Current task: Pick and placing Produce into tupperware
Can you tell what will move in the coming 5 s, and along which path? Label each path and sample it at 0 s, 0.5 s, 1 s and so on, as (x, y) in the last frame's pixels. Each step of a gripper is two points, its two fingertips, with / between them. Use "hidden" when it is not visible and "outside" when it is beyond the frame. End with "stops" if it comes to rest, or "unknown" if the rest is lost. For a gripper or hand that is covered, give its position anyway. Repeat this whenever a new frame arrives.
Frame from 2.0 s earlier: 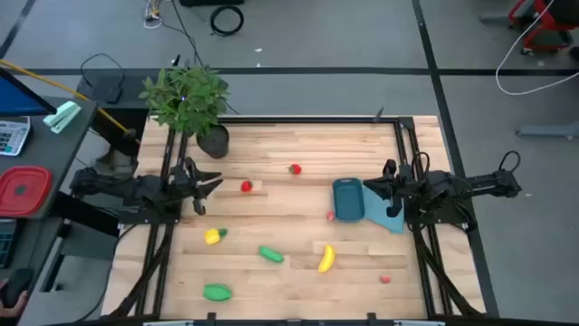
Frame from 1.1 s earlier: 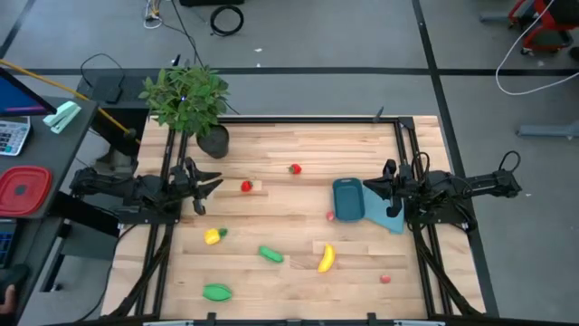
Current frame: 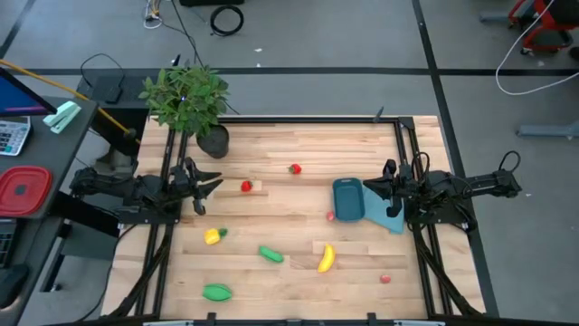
teal tupperware container: (348, 199) (348, 199) (348, 199) (348, 199) (348, 199) (347, 199) (338, 200) stops
robot's right gripper: (363, 183)/(363, 183) (363, 183)/(363, 183) (362, 184)/(362, 184) (373, 193)/(373, 193) (368, 200)/(368, 200) (359, 201)/(359, 201) (351, 196)/(351, 196) (350, 196)/(350, 196) (351, 189)/(351, 189) (352, 181)/(352, 181) (344, 179)/(348, 174)

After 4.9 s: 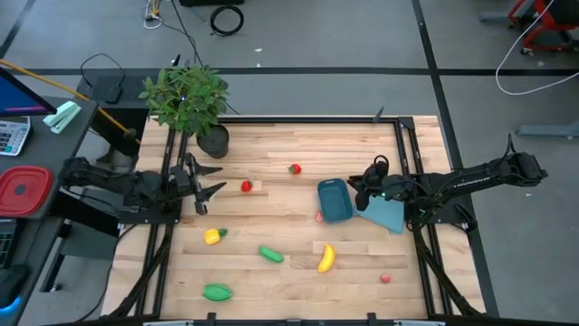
red strawberry: (246, 186) (246, 186) (246, 186) (246, 186) (246, 186) (246, 186) (246, 186) (246, 186) (260, 185) (277, 183) (304, 187)
robot's left gripper: (223, 168)/(227, 183) (229, 172)/(234, 184) (237, 180)/(243, 190) (238, 185)/(244, 196) (240, 182)/(246, 194) (240, 180)/(246, 191) (243, 181)/(249, 193) (244, 179)/(250, 189) (250, 177)/(255, 186) (276, 179)/(279, 189) (315, 179)/(318, 192)
robot's right gripper: (346, 180)/(348, 177) (340, 168)/(345, 159) (339, 167)/(345, 158) (340, 162)/(347, 153) (341, 158)/(348, 150) (341, 158)/(348, 150) (341, 158)/(348, 150) (341, 158)/(348, 149) (341, 158)/(348, 149) (341, 158)/(348, 149) (342, 153)/(349, 145)

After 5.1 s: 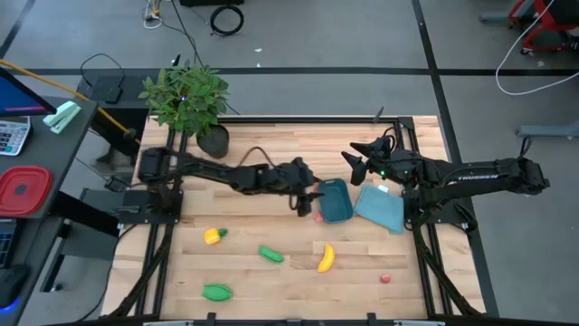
red strawberry: (309, 188) (241, 214) (208, 197) (191, 184) (194, 179) (194, 179) (195, 178) (195, 178) (195, 178) hidden hidden
red strawberry: hidden (295, 168) hidden (295, 168) (295, 168) (295, 168) hidden hidden (300, 171) (310, 177) (327, 188)
robot's left gripper: (322, 182)/(325, 194) (327, 189)/(329, 198) (311, 181)/(313, 192) (292, 162)/(295, 173) (296, 162)/(298, 172) (296, 163)/(299, 173) (295, 162)/(298, 172) (293, 162)/(296, 171) (295, 163)/(298, 172) (317, 170)/(318, 180) (329, 186)/(329, 197)

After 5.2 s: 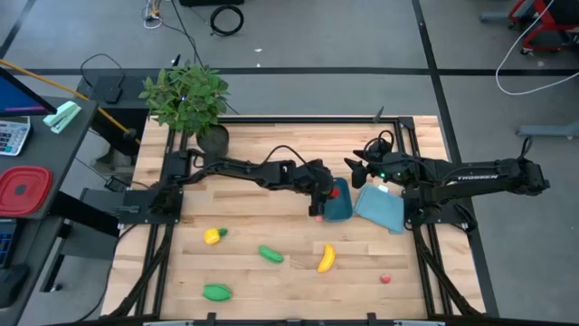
robot's left gripper: (332, 187)/(333, 198) (333, 193)/(334, 205) (335, 191)/(336, 206) (308, 188)/(305, 203) (269, 198)/(268, 210) (258, 232)/(255, 242) (275, 249)/(271, 259) (277, 250)/(270, 264) (278, 247)/(273, 263) (273, 246)/(268, 261) (275, 245)/(272, 252)

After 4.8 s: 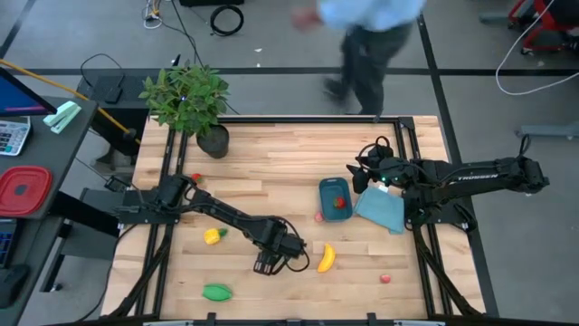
small pink fruit: (319, 216) hidden hidden hidden hidden (316, 184) (316, 184) (316, 184) (316, 184) (316, 184) hidden
robot's left gripper: (274, 245)/(271, 256) (290, 224)/(288, 232) (316, 185)/(315, 190) (309, 200)/(304, 209) (303, 210)/(293, 219) (308, 207)/(298, 215) (312, 215)/(302, 222) (311, 216)/(301, 223) (311, 216)/(303, 222) (317, 205)/(311, 210) (335, 192)/(329, 197)

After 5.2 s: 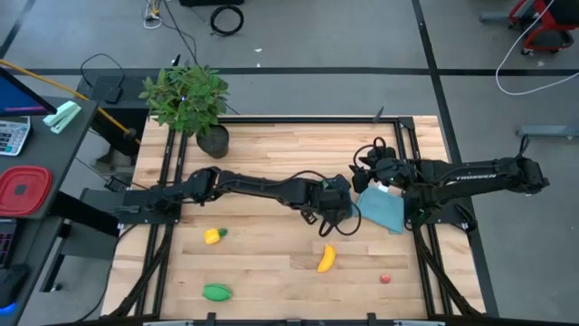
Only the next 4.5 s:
robot's left gripper: (337, 195)/(332, 200) (344, 207)/(340, 214) (341, 207)/(337, 216) (341, 203)/(334, 215) (285, 138)/(283, 150) (255, 125)/(259, 137) (267, 163)/(266, 170) (289, 188)/(287, 196) stops
robot's right gripper: (349, 166)/(358, 159) (358, 151)/(368, 144) (369, 141)/(381, 136) (368, 143)/(379, 137) (349, 183)/(355, 175) (362, 225)/(365, 220) (375, 241)/(380, 236) (394, 260)/(404, 259) (382, 274)/(389, 271) (386, 281)/(392, 272)

